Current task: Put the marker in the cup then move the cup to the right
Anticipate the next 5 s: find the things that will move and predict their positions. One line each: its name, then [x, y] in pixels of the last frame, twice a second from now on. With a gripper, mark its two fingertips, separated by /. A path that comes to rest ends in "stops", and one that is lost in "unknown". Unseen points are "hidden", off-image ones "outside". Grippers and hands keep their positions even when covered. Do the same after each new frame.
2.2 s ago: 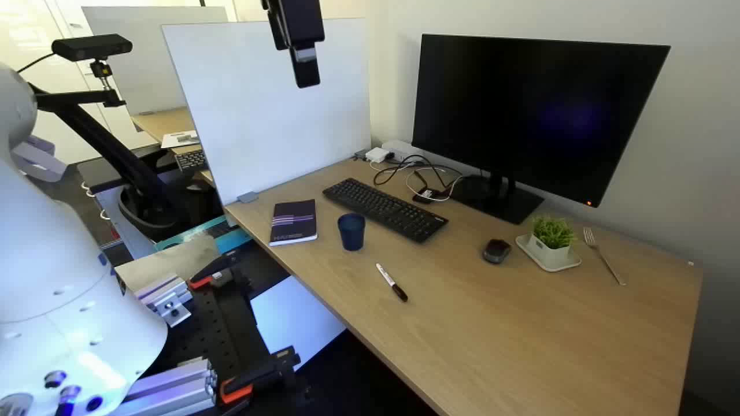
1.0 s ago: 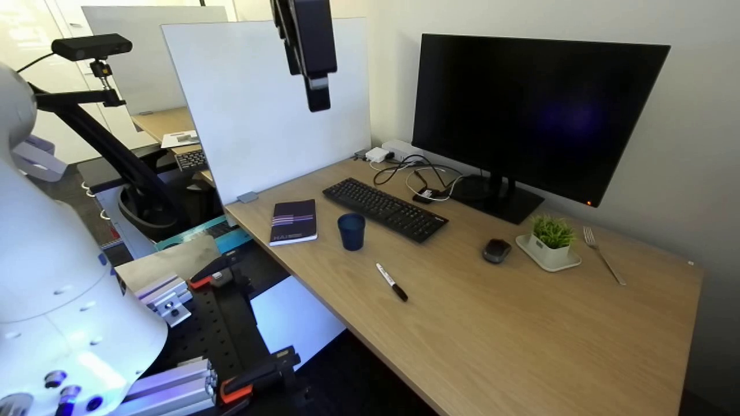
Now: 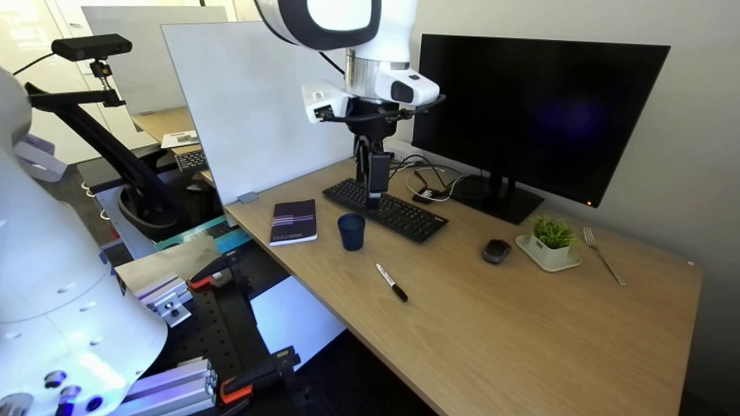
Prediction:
gripper: [373, 208]/[362, 184] [390, 234]/[390, 211] [384, 235]/[388, 213] [380, 245]/[384, 223] [381, 247]/[394, 230] [369, 245]/[391, 235] [355, 262]/[381, 255] [364, 274]/[393, 267] [377, 285]/[406, 276] [386, 288]/[415, 278] [386, 286]/[413, 275]

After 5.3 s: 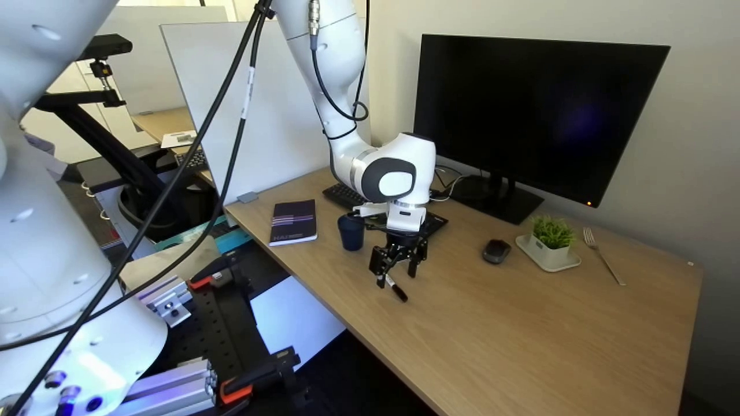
white marker with black cap: [392, 283] [392, 283] [399, 280] [397, 280] [397, 278] [408, 237] [401, 171] [387, 130] [384, 122] [376, 156] [368, 174]
gripper: [383, 287]/[410, 276] [391, 284]/[410, 276] [389, 283]/[407, 276] [388, 281]/[400, 276] [391, 280]/[395, 279] [406, 243]/[409, 242] [402, 169]/[405, 168] [385, 132]/[387, 133] [380, 126]/[383, 126] [374, 160]/[376, 160] [367, 178]/[369, 179]

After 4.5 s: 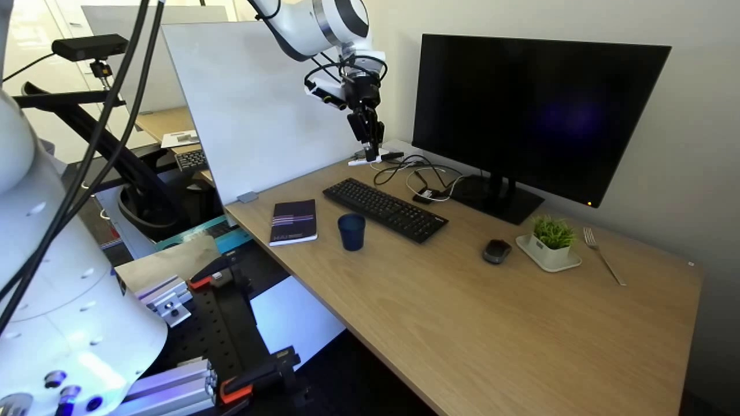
white marker with black cap: [376, 158] [367, 175] [343, 183] [325, 179] [333, 170] [355, 166] [367, 180] [362, 191] [351, 190] [358, 195] [364, 201]
gripper: [373, 162]/[375, 162] [367, 179]/[369, 179] [345, 187]/[347, 187] [318, 181]/[320, 181] [329, 171]/[332, 172] [355, 167]/[357, 167] [364, 183]/[366, 183] [359, 193]/[361, 193] [349, 192]/[351, 192] [357, 201]/[359, 201] [365, 204]/[366, 203]

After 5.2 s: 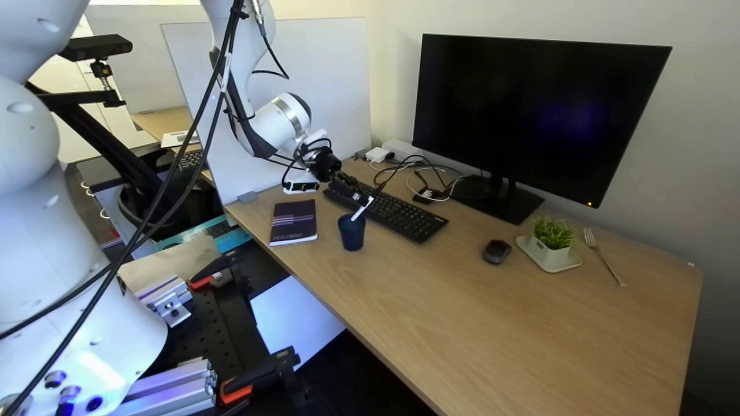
white marker with black cap: [367, 203] [363, 205] [358, 207] [353, 209] [352, 218] [351, 227] stops
gripper: [366, 204]/[368, 204] [366, 205]/[367, 205] [356, 208]/[357, 208] [350, 212]/[351, 211] [351, 218]/[352, 217] [349, 217]/[356, 214] [353, 210]/[365, 206] [364, 203]/[377, 199] [381, 192]/[389, 186] [381, 197]/[388, 189] [373, 185]/[380, 173]

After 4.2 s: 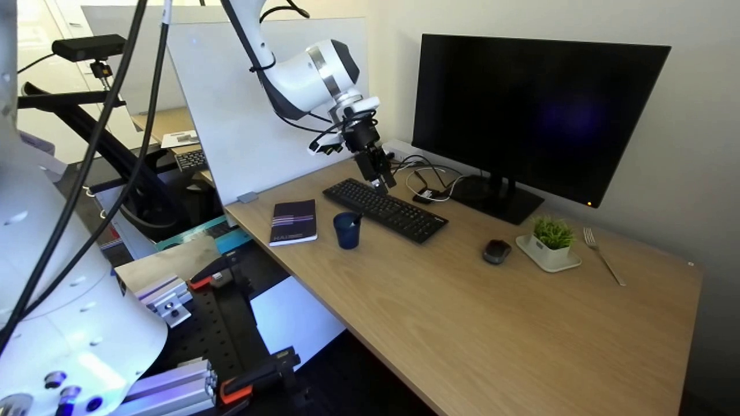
gripper: [385, 194]/[391, 186] [376, 195]/[384, 186] [374, 179]/[379, 164] [389, 187]/[378, 168] [389, 188]/[376, 169] [389, 193]/[378, 174] [372, 190]/[363, 172] [344, 188]/[339, 173] [336, 203]/[334, 187] [344, 218]/[342, 200] [349, 224]/[346, 206]

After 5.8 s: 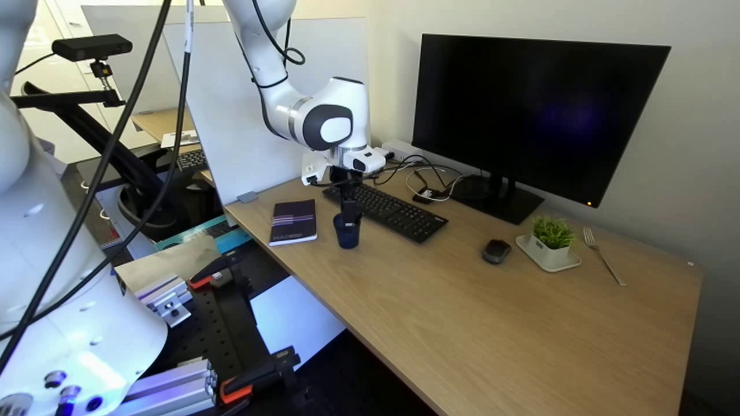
white marker with black cap: [351, 228] [351, 228] [351, 228] [351, 228] [353, 228] [363, 226] [387, 224] [416, 226] [443, 232] [461, 234] [469, 248]
dark blue cup: [347, 230] [347, 230] [347, 230] [348, 230] [350, 231] [360, 229] [382, 226] [409, 230] [434, 237] [452, 239] [461, 253]
gripper: [349, 232]/[345, 214] [349, 237]/[345, 219] [348, 238]/[344, 221] [349, 237]/[347, 228] [352, 232]/[352, 231] [356, 233]/[356, 232] [387, 221]/[387, 220] [411, 239]/[411, 238] [438, 239]/[437, 238] [457, 241]/[457, 240] [474, 268]/[473, 267]

